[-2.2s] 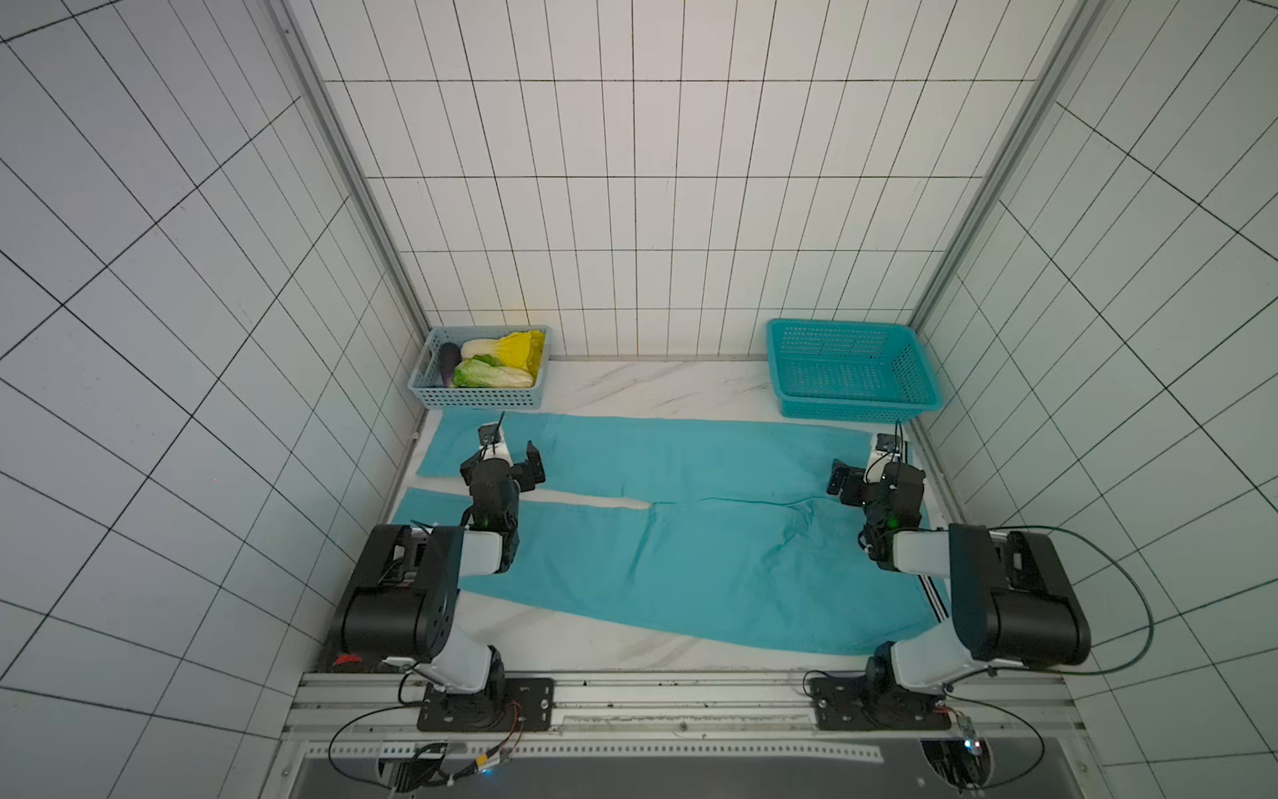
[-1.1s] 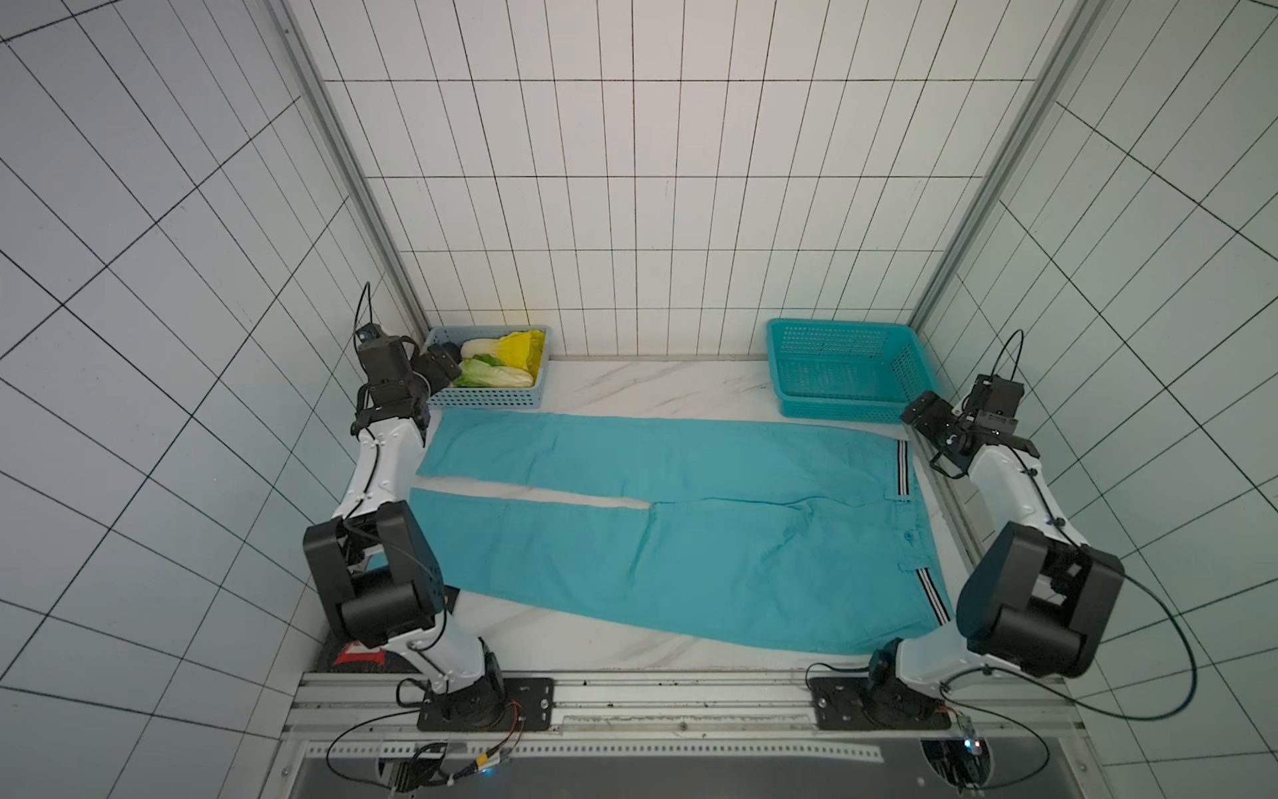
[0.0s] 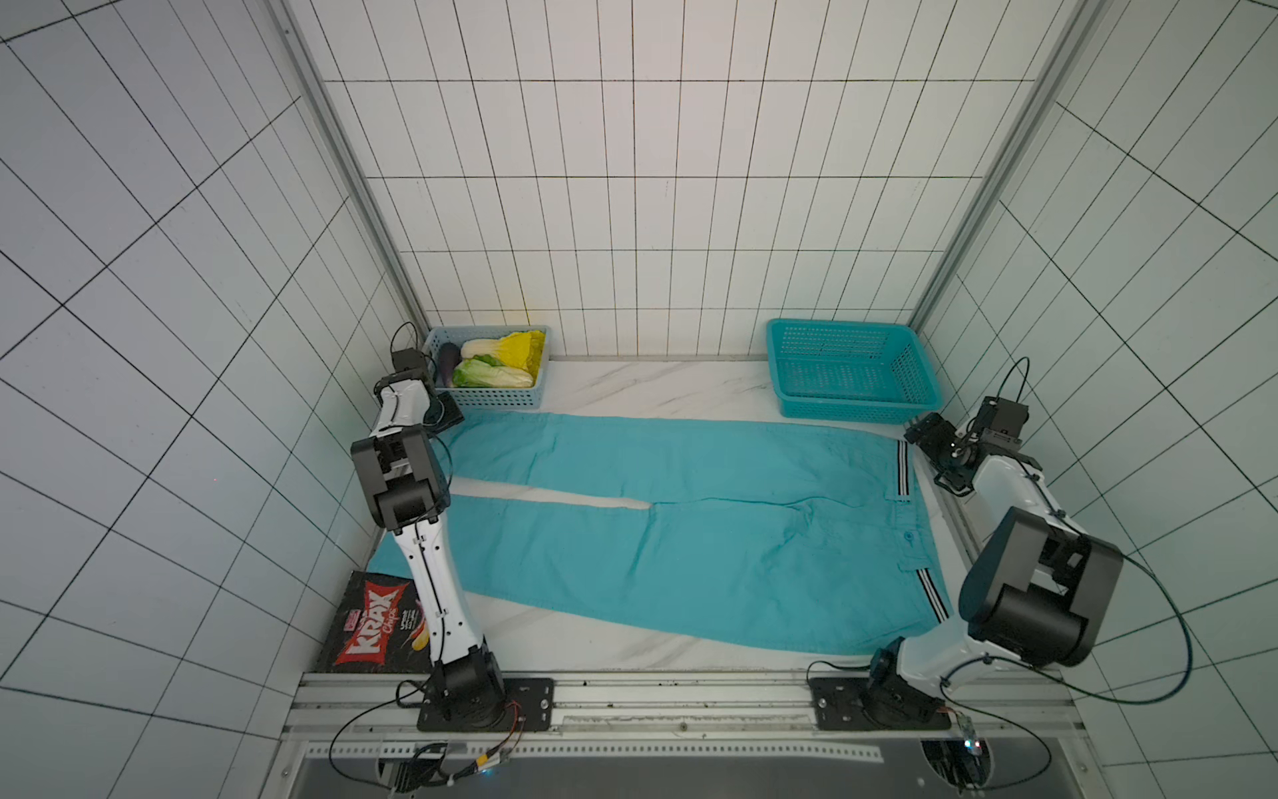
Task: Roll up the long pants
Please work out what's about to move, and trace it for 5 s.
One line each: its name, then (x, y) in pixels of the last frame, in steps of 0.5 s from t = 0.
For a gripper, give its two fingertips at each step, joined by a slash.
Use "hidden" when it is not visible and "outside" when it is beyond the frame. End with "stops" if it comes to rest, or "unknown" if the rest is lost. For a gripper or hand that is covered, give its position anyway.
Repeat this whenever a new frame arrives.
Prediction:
turquoise long pants: (683, 527) (683, 527) (681, 529) (680, 529) (679, 529) (679, 529) (681, 523) (682, 485) (671, 452) (655, 488) (653, 508)
robot's left gripper: (436, 433)/(457, 422) (445, 437)/(445, 437) (435, 456)/(435, 456) (428, 450)/(428, 450) (428, 448)/(428, 448) (426, 441)/(426, 441) (416, 444)/(416, 444) (418, 365)/(418, 365) (411, 376)/(411, 376) (399, 461)/(399, 461) (370, 496)/(370, 496)
robot's right gripper: (912, 429)/(943, 461) (907, 431)/(935, 461) (891, 449)/(930, 475) (883, 428)/(910, 443) (892, 443)/(893, 443) (902, 426)/(902, 426) (922, 420)/(923, 421) (931, 358)/(931, 358) (944, 348)/(945, 349) (955, 432)/(956, 432) (967, 446)/(967, 447)

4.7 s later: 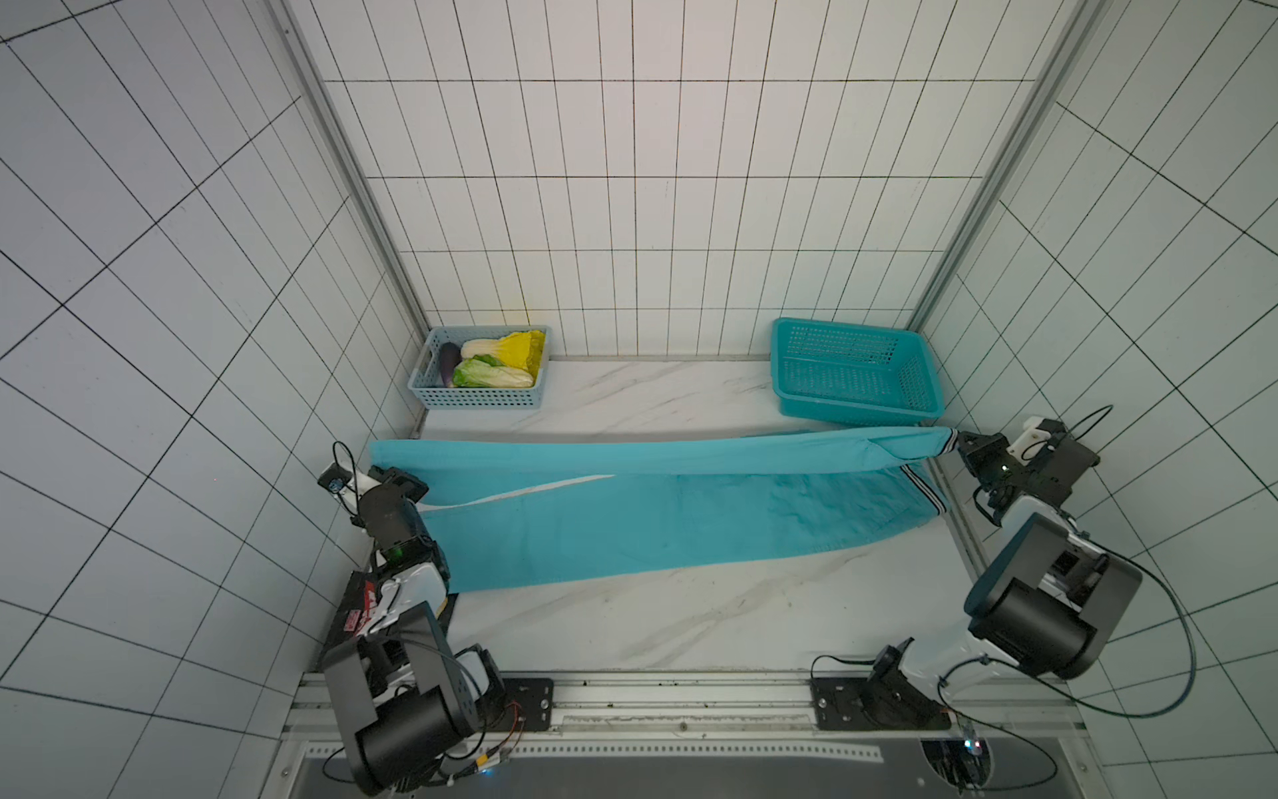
turquoise long pants: (651, 501) (655, 513) (669, 513) (669, 513) (672, 500) (679, 475) stops
robot's left gripper: (373, 471)/(373, 471) (367, 516)/(367, 515) (323, 561)/(346, 506) (535, 414)/(557, 409) (590, 497)/(592, 497) (586, 449)/(588, 449) (553, 466)/(553, 466) (528, 483)/(531, 482) (489, 475)/(493, 471) (480, 473)/(484, 469) (465, 475)/(470, 468)
robot's right gripper: (968, 434)/(968, 435) (965, 463)/(966, 466) (980, 482)/(983, 505) (846, 413)/(846, 414) (758, 505)/(758, 505) (758, 455)/(759, 455) (726, 457)/(727, 457) (684, 490)/(701, 476) (628, 482)/(637, 461) (625, 495)/(625, 495) (628, 501)/(628, 500)

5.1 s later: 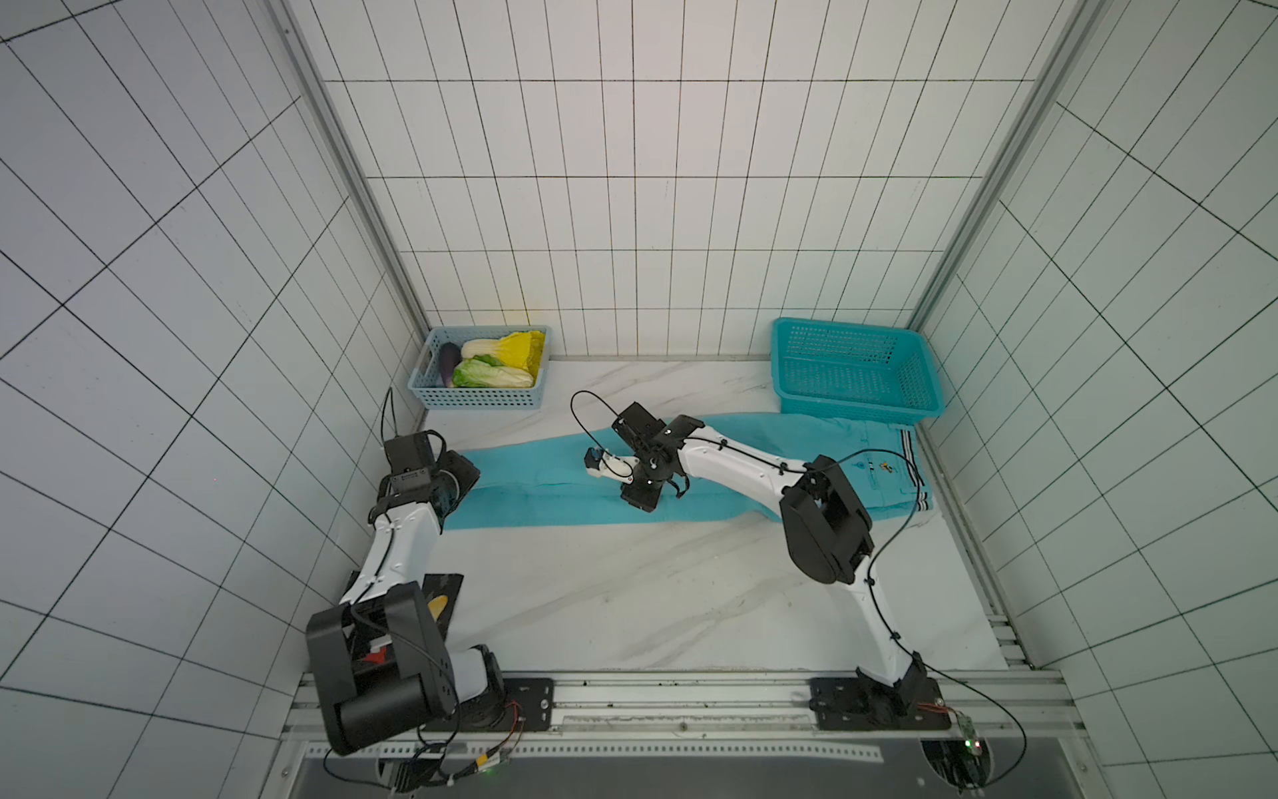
robot's left gripper: (462, 478)/(470, 467) (458, 481)/(468, 467) (452, 484)/(464, 467) (441, 490)/(456, 467) (439, 511)/(459, 479) (392, 510)/(426, 471) (411, 530)/(449, 499) (406, 534)/(447, 503) (397, 541)/(438, 509) (434, 523)/(441, 517) (417, 502)/(419, 501)
robot's right gripper: (628, 499)/(628, 497) (611, 494)/(618, 476) (614, 490)/(614, 490) (612, 510)/(612, 510) (617, 533)/(626, 509) (727, 441)/(751, 437) (792, 456)/(816, 464) (772, 458)/(795, 465) (764, 455)/(788, 462) (769, 451)/(793, 458) (802, 460)/(830, 469)

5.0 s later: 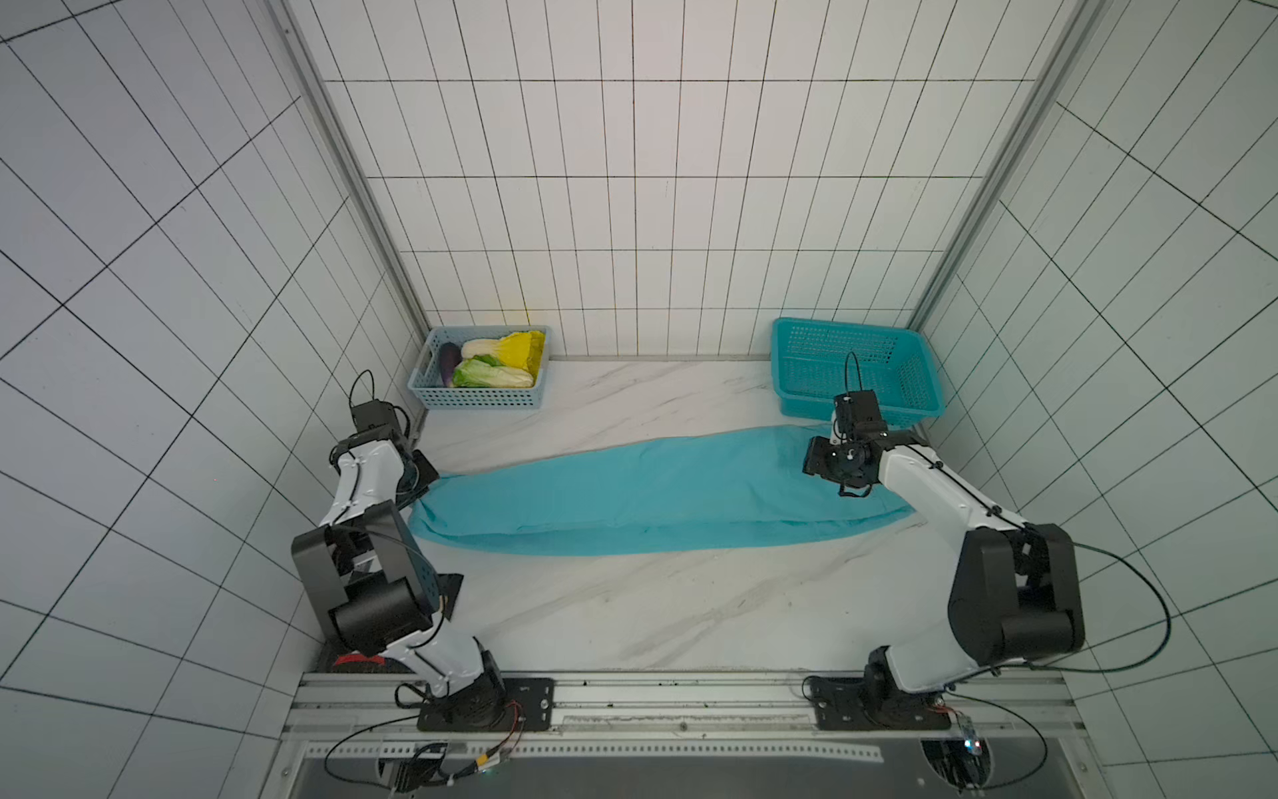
turquoise long pants: (673, 493) (649, 493) stops
robot's left gripper: (411, 496)/(413, 495) (394, 462)/(397, 461) (398, 463)/(401, 461) (398, 464)/(401, 463) (399, 465)/(402, 463) (401, 464)/(403, 463) (405, 462)/(407, 460) stops
robot's right gripper: (808, 462)/(835, 470) (762, 480)/(784, 481) (698, 536)/(717, 515) (700, 506)/(700, 505) (697, 497)/(697, 496) (701, 544)/(712, 529) (883, 500)/(913, 518) (866, 515)/(889, 533) (855, 509)/(877, 528) (853, 510)/(859, 516) (869, 495)/(890, 513)

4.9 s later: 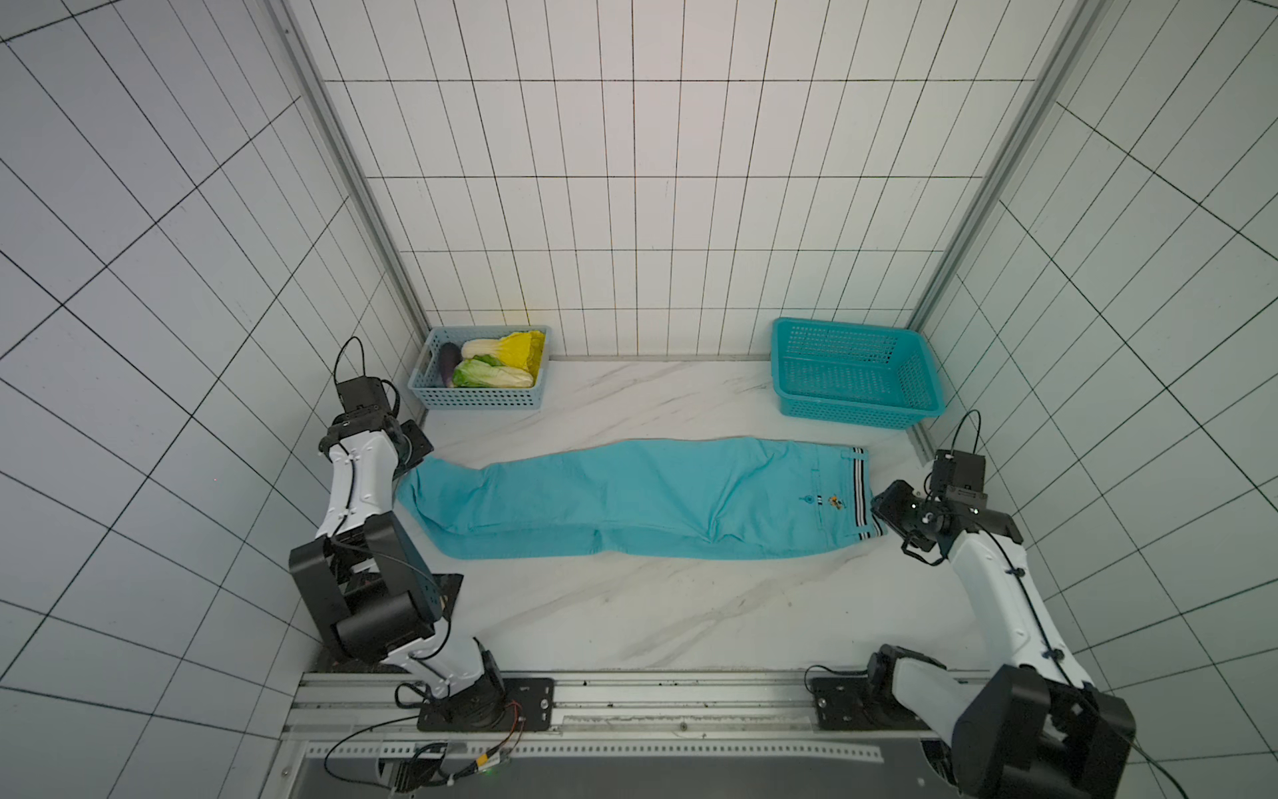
turquoise long pants: (649, 499) (649, 500) (647, 501) (645, 522) (647, 527) (650, 526) (627, 501) (614, 485) (641, 480) (673, 475) (675, 475)
robot's left gripper: (409, 459)/(411, 457) (410, 459)/(412, 457) (403, 461)/(405, 460) (368, 491)/(369, 489) (374, 487)/(375, 485) (394, 459)/(396, 458) (375, 430)/(377, 428) (399, 406)/(401, 405) (622, 354)/(624, 354) (754, 404)/(756, 404) (763, 392)/(814, 404)
robot's right gripper: (872, 500)/(891, 517) (856, 506)/(877, 522) (862, 515)/(863, 516) (914, 537)/(915, 539) (894, 547)/(917, 584) (865, 500)/(868, 502) (801, 508)/(801, 508) (744, 467)/(745, 467) (846, 429)/(859, 439) (904, 435)/(916, 448) (894, 431)/(908, 446)

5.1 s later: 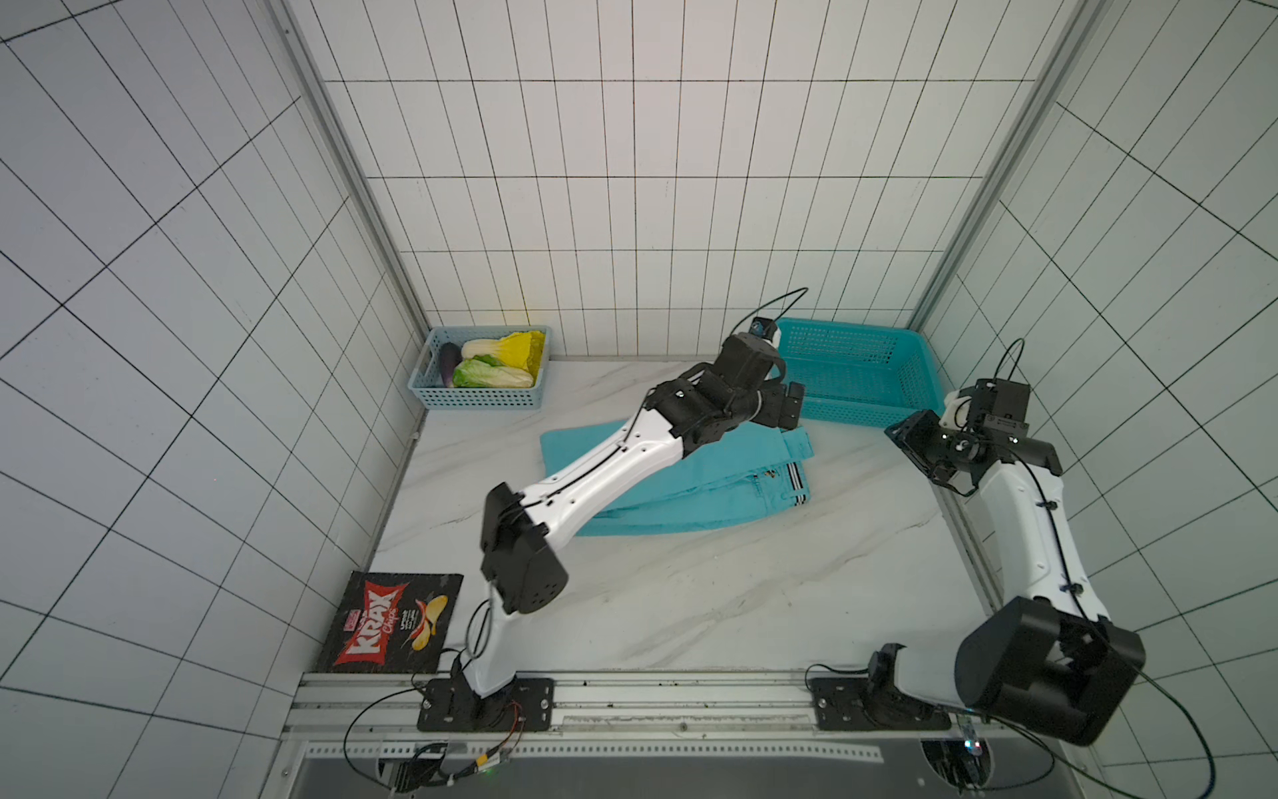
robot's left gripper: (748, 381)/(800, 394) (560, 459)/(610, 466) (570, 466)/(617, 473) (564, 464)/(611, 467) (561, 465)/(608, 467) (562, 467)/(609, 469) (561, 469)/(607, 470) (560, 468)/(606, 470) (559, 444)/(602, 444) (572, 476)/(582, 475) (596, 518)/(601, 517)
robot's right gripper: (884, 429)/(900, 445) (760, 484)/(780, 509) (744, 463)/(757, 488) (746, 447)/(754, 469) (730, 449)/(738, 471) (726, 443)/(728, 450) (730, 429)/(731, 430) (738, 435)/(741, 441) (738, 454)/(752, 473) (718, 418)/(719, 418) (710, 465)/(710, 465)

